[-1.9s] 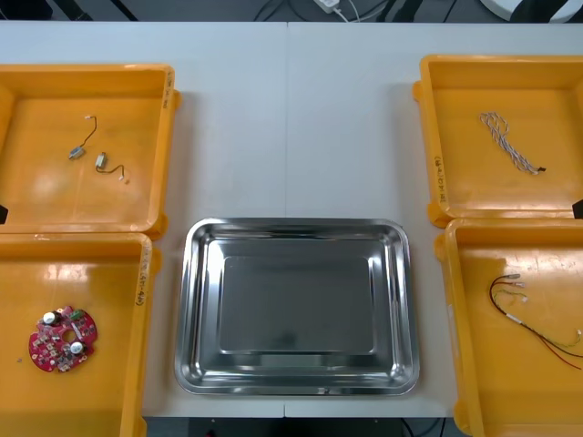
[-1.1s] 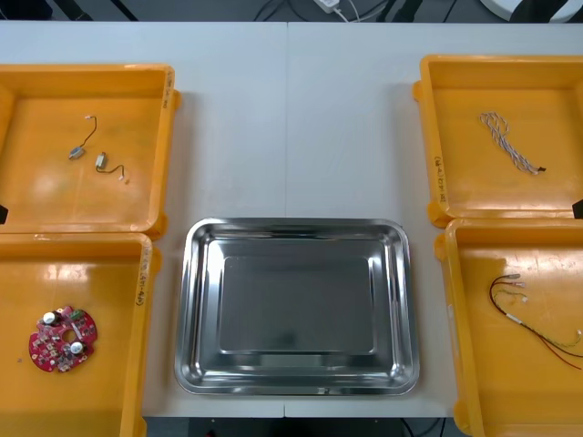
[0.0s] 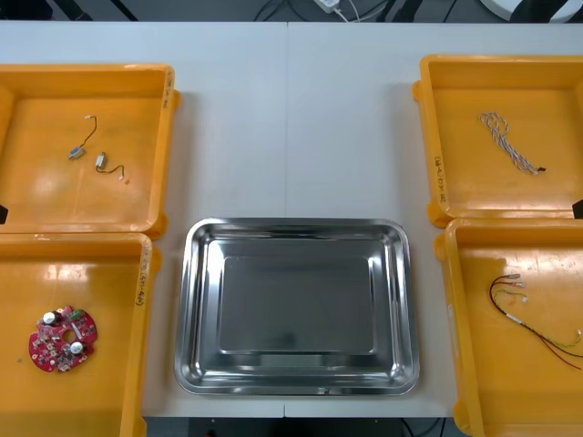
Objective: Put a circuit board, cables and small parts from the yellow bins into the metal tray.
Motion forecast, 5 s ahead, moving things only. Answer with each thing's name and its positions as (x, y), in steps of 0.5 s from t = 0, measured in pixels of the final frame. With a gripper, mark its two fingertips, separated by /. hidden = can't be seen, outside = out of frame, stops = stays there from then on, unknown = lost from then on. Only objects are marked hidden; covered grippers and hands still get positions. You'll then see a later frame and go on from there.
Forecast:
robot's left gripper: (5, 218)/outside (5, 218)/outside (5, 218)/outside (5, 218)/outside (5, 218)/outside (4, 232)/outside (9, 235)/outside (18, 260)/outside (51, 273)/(25, 256) (64, 290)/(39, 274) (73, 310)/(49, 293)
robot's right gripper: (574, 214)/outside (574, 214)/outside (574, 214)/outside (574, 214)/outside (573, 214)/outside (570, 219)/outside (556, 234)/outside (540, 270)/(573, 265) (542, 295)/(567, 278) (546, 302)/(567, 278) (516, 317)/(534, 292)

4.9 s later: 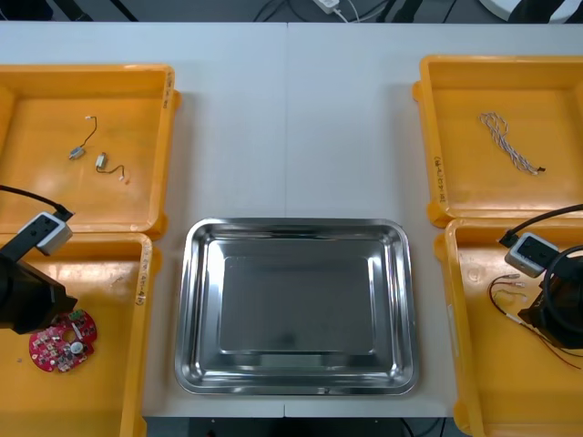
red round circuit board: (63, 340) (63, 340) (63, 340) (65, 342) (67, 344) (63, 348) (44, 337) (18, 315) (28, 291) (59, 272) (124, 261)
red, black and yellow wire harness: (531, 323) (531, 323) (531, 323) (532, 324) (533, 325) (533, 325) (539, 326) (550, 329) (567, 275) (578, 225) (578, 181)
robot's left gripper: (75, 303)/(50, 287) (70, 323)/(53, 298) (82, 331)/(66, 306) (87, 331)/(71, 306) (88, 330)/(76, 311) (82, 321)/(80, 318) (55, 320)/(53, 316) (35, 292)/(32, 288) (27, 265)/(24, 261) (70, 238)/(66, 234) (133, 233)/(129, 230)
robot's right gripper: (521, 315)/(539, 290) (509, 318)/(526, 294) (508, 322)/(524, 298) (502, 321)/(519, 297) (504, 316)/(515, 302) (508, 310)/(509, 309) (510, 311)/(511, 310) (530, 324)/(530, 324) (574, 298)/(574, 298) outside outside

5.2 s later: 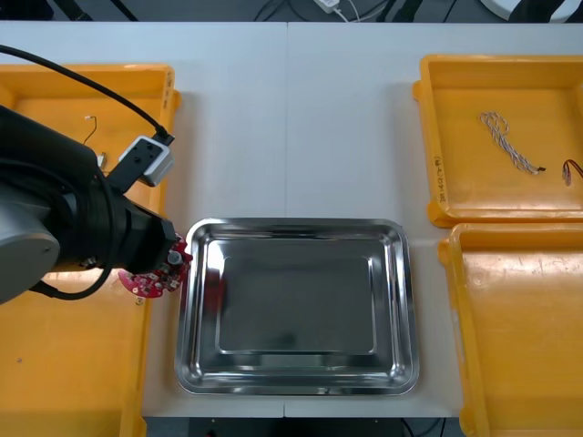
red round circuit board: (154, 264) (189, 296) (210, 314) (228, 319) (242, 320) (248, 328) stops
red, black and yellow wire harness: (577, 176) (581, 193) (581, 195) (581, 197) (581, 200) (581, 202) (577, 205) (559, 215) (542, 224) (518, 237) (467, 262)
robot's left gripper: (158, 234)/(153, 232) (194, 266)/(190, 263) (207, 281)/(202, 279) (227, 283)/(223, 281) (239, 286)/(235, 284) (247, 300)/(243, 298) (249, 304)/(244, 302) (260, 305)/(236, 295) (256, 309)/(232, 298) (237, 292)/(211, 284) (216, 263)/(189, 255)
robot's right gripper: outside (578, 197)/(579, 197) (578, 197)/(578, 197) (575, 199)/(576, 199) (573, 201)/(574, 200) (570, 203)/(571, 202) (570, 203)/(570, 203) (570, 203)/(570, 203) (560, 209)/(561, 209) (486, 221)/(486, 220) (399, 244)/(399, 244)

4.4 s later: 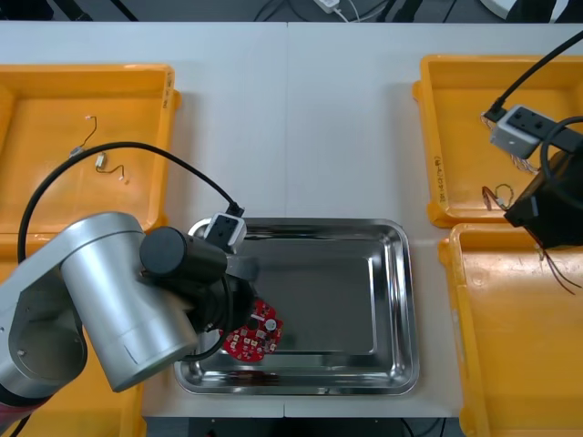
red, black and yellow wire harness: (528, 232) (477, 257) (426, 283) (374, 308) (369, 324) (363, 340) (357, 356) (351, 353) stops
robot's left gripper: (241, 297)/(215, 288) (221, 269)/(195, 261) (187, 238)/(160, 230) (160, 206)/(136, 196) (128, 184)/(106, 172) (100, 172)/(78, 161) (88, 172)/(69, 156) (78, 166)/(58, 151) (73, 159)/(55, 141) stops
robot's right gripper: (505, 219)/(506, 218) (410, 239)/(411, 238) (364, 275)/(364, 275) (352, 303)/(352, 302) (352, 325)/(352, 324) (347, 341)/(347, 341) (339, 353)/(340, 352) (335, 352)/(335, 351) (329, 365)/(336, 332) (339, 354)/(348, 321) (336, 307)/(348, 275)

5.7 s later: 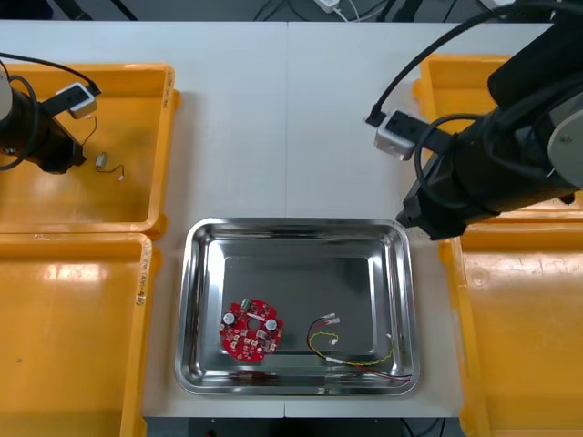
small grey part with short wire: (82, 142) (82, 142) (83, 143) (77, 135) (70, 124) (75, 108) (110, 89) (166, 107) (200, 130) hidden hidden
robot's left gripper: (82, 160)/(65, 143) (78, 154)/(72, 149) (81, 154)/(77, 150) (77, 155)/(73, 152) (58, 144)/(55, 139) (57, 130)/(53, 125) (105, 111)/(99, 107) (165, 134)/(159, 132) (209, 183)/(203, 180) (218, 244)/(212, 243) (230, 251)/(224, 250)
robot's right gripper: (401, 217)/(418, 190) (448, 155)/(472, 138) (499, 130)/(529, 119) (543, 132)/(575, 125) (538, 126)/(569, 118) (534, 133)/(562, 125) (528, 136)/(553, 126) (512, 144)/(533, 132) (503, 146)/(524, 134) (504, 155)/(524, 143) (504, 160)/(524, 147)

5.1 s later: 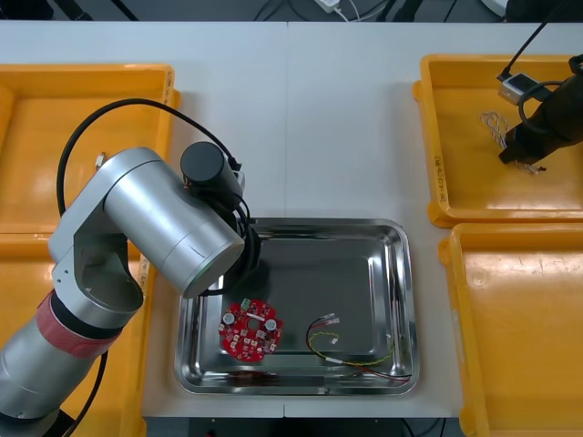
white twisted cable bundle: (509, 144) (509, 143) (509, 143) (512, 139) (524, 124) (531, 104) (503, 97) (449, 145) (394, 192) (348, 235) (336, 258)
robot's left gripper: (231, 251)/(225, 250) (246, 256)/(215, 250) (246, 261)/(216, 255) (235, 237)/(205, 231) (203, 205)/(171, 200) (164, 172)/(133, 163) (123, 171)/(92, 165) (107, 165)/(79, 157) (105, 159)/(77, 153) (102, 157)/(74, 152) (105, 161)/(78, 155)
robot's right gripper: (502, 160)/(522, 147) (496, 158)/(515, 146) (505, 151)/(506, 151) (506, 147)/(506, 147) (523, 129)/(523, 129) (534, 101)/(535, 101) (505, 107)/(505, 106) (440, 144)/(441, 144) (374, 201)/(374, 200) (358, 238)/(358, 237) (341, 256)/(341, 256)

